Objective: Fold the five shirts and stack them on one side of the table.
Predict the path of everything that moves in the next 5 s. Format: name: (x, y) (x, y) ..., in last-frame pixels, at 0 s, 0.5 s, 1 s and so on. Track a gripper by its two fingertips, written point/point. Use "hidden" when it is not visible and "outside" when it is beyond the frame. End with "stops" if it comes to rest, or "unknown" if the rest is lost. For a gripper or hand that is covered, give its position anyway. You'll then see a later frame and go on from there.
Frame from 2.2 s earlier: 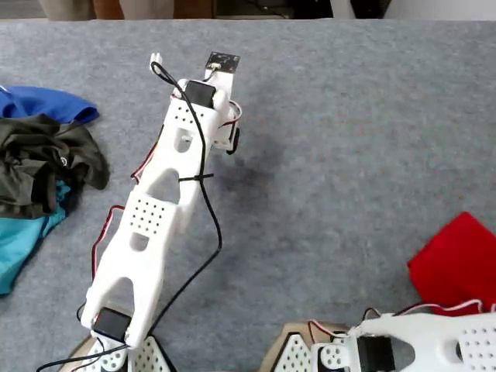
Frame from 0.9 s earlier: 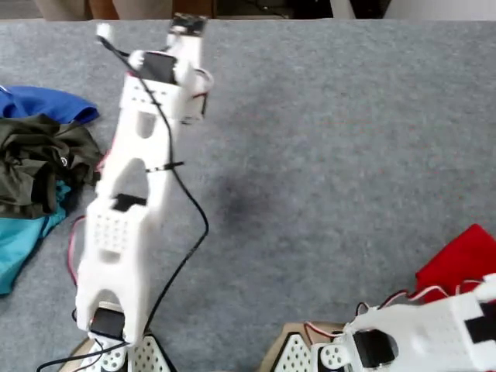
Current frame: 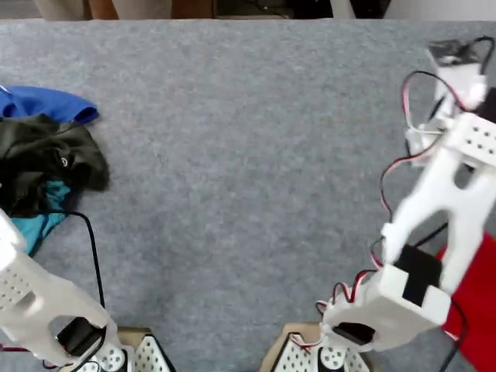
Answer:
dark olive printed T-shirt: (40, 163) (54, 155) (68, 147) (83, 148) (104, 165) (110, 170) (101, 169) (78, 166) (56, 164) (51, 164) (50, 167)
left gripper: outside outside (101, 118)/(108, 116) (106, 127)/(113, 125) (43, 131)/(70, 120) (30, 150)/(47, 143) (28, 164)/(35, 160) outside outside (2, 138)/(19, 115) outside
right gripper: (409, 155)/(423, 161) (404, 154)/(418, 160) (398, 152)/(412, 158) (397, 152)/(411, 158) (385, 156)/(400, 162) (373, 155)/(388, 161) (366, 153)/(382, 159) stops

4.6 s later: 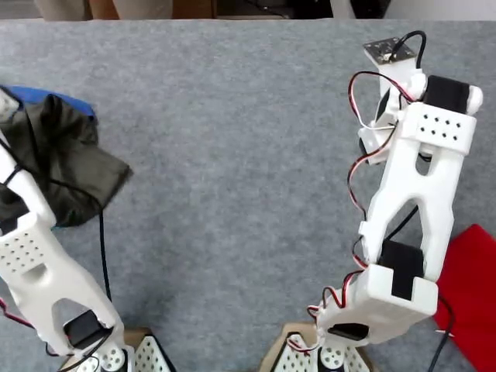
dark olive printed T-shirt: (51, 164) (50, 168) (76, 158) (161, 155) (186, 170) (182, 170) (181, 170) (181, 170) (181, 170) (181, 171) (194, 171)
left gripper: (2, 138)/(19, 115) outside (60, 112)/(67, 109) (206, 151)/(213, 153) (190, 136)/(219, 133) (2, 177)/(33, 161) outside outside outside outside (10, 211)/(22, 204)
right gripper: (363, 153)/(379, 158) (363, 153)/(379, 158) (363, 153)/(379, 158) (365, 153)/(381, 158) (364, 147)/(383, 146) (250, 149)/(268, 138) (226, 163)/(241, 153) (218, 169)/(230, 162) (243, 158)/(255, 152) (185, 180)/(196, 173) (231, 160)/(237, 157)

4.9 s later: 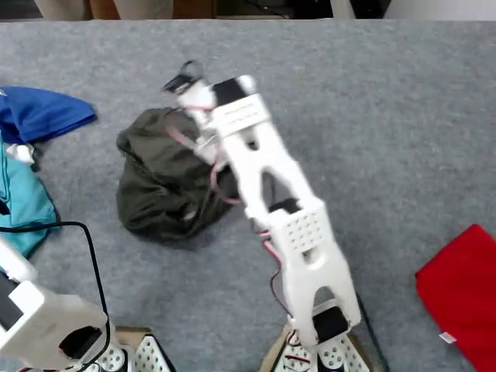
dark olive printed T-shirt: (182, 172) (242, 166) (290, 167) (310, 167) (305, 166) (302, 170) (303, 175) (301, 177) (296, 177) (272, 173) (222, 163)
left gripper: (0, 215)/(7, 209) (50, 195)/(81, 181) (173, 190)/(200, 184) (237, 200)/(254, 201) (226, 206)/(235, 207) (215, 221)/(222, 223) (222, 225)/(233, 228) (257, 161)/(276, 162) (257, 157)/(268, 159) (199, 132)/(206, 132) (118, 107)/(125, 105)
right gripper: (212, 163)/(219, 159) (305, 149)/(312, 147) (364, 157)/(371, 158) (389, 161)/(396, 163) (391, 160)/(398, 162) (403, 151)/(414, 153) (423, 139)/(438, 142) (431, 140)/(446, 144) (401, 134)/(418, 137) (346, 136)/(363, 136) (315, 144)/(331, 141)

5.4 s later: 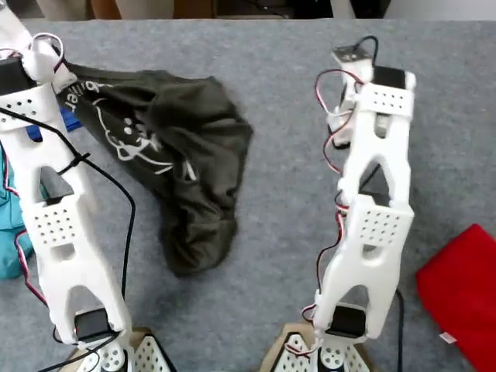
dark olive printed T-shirt: (172, 155) (173, 158) (174, 161) (194, 158) (225, 152) (246, 168) (260, 181) (256, 184) stops
left gripper: (57, 93)/(64, 89) (71, 105)/(77, 101) (84, 117)/(90, 114) (94, 133)/(101, 131) (107, 157)/(114, 155) (116, 198)/(123, 197) (138, 221)/(146, 220) (107, 186)/(138, 174) (164, 130)/(187, 113) (172, 126)/(184, 118) (166, 122)/(172, 118)
right gripper: (337, 147)/(350, 144) (265, 164)/(276, 160) (193, 181)/(201, 177) (238, 170)/(245, 168) (328, 151)/(335, 151) (373, 177)/(379, 178) (384, 194)/(391, 196) (389, 184)/(408, 178) (374, 177)/(392, 174) (373, 175)/(391, 172) (346, 162)/(365, 156)

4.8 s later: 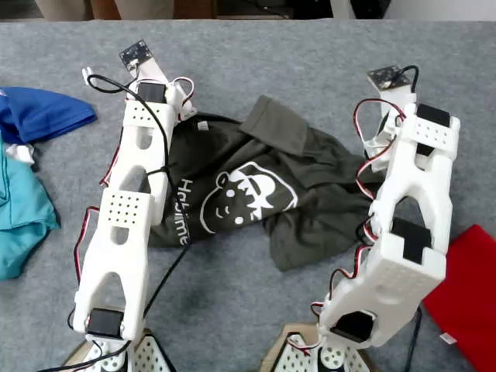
left gripper: (177, 124)/(183, 120) (150, 119)/(156, 116) (129, 121)/(135, 117) stops
right gripper: (372, 174)/(391, 171) (306, 144)/(327, 133) (245, 147)/(262, 137) (251, 136)/(262, 130) (285, 120)/(296, 115) (281, 120)/(297, 112) (266, 126)/(286, 114) (265, 128)/(284, 114) (264, 129)/(282, 117) (264, 128)/(277, 120) (281, 103)/(289, 98)

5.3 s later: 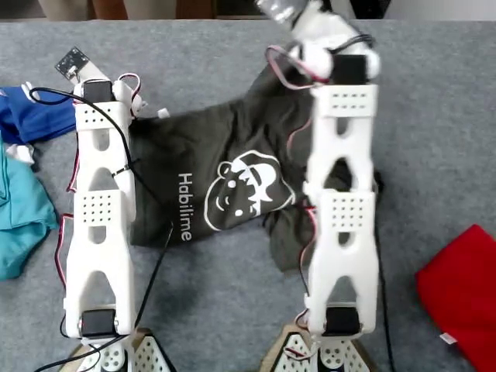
dark olive printed T-shirt: (254, 170) (257, 154) (268, 137) (289, 150) (272, 202) (267, 176) (255, 142) (244, 163) (236, 186) (233, 169) (236, 163)
left gripper: (130, 122)/(136, 118) (125, 102)/(131, 98) (103, 49)/(110, 45) (45, 40)/(55, 36) (5, 104)/(11, 102) (0, 84)/(5, 82) (0, 54)/(7, 52) (0, 72)/(9, 71) (12, 93)/(21, 91) (67, 76)/(76, 74) (93, 67)/(103, 67)
right gripper: (304, 68)/(312, 64) (332, 33)/(341, 29) (396, 20)/(407, 18) (489, 52)/(494, 49) outside (487, 0)/(494, 0) (468, 0)/(483, 0) (446, 3)/(465, 3) (410, 6)/(429, 6) (336, 4)/(347, 3) (327, 3)/(338, 2)

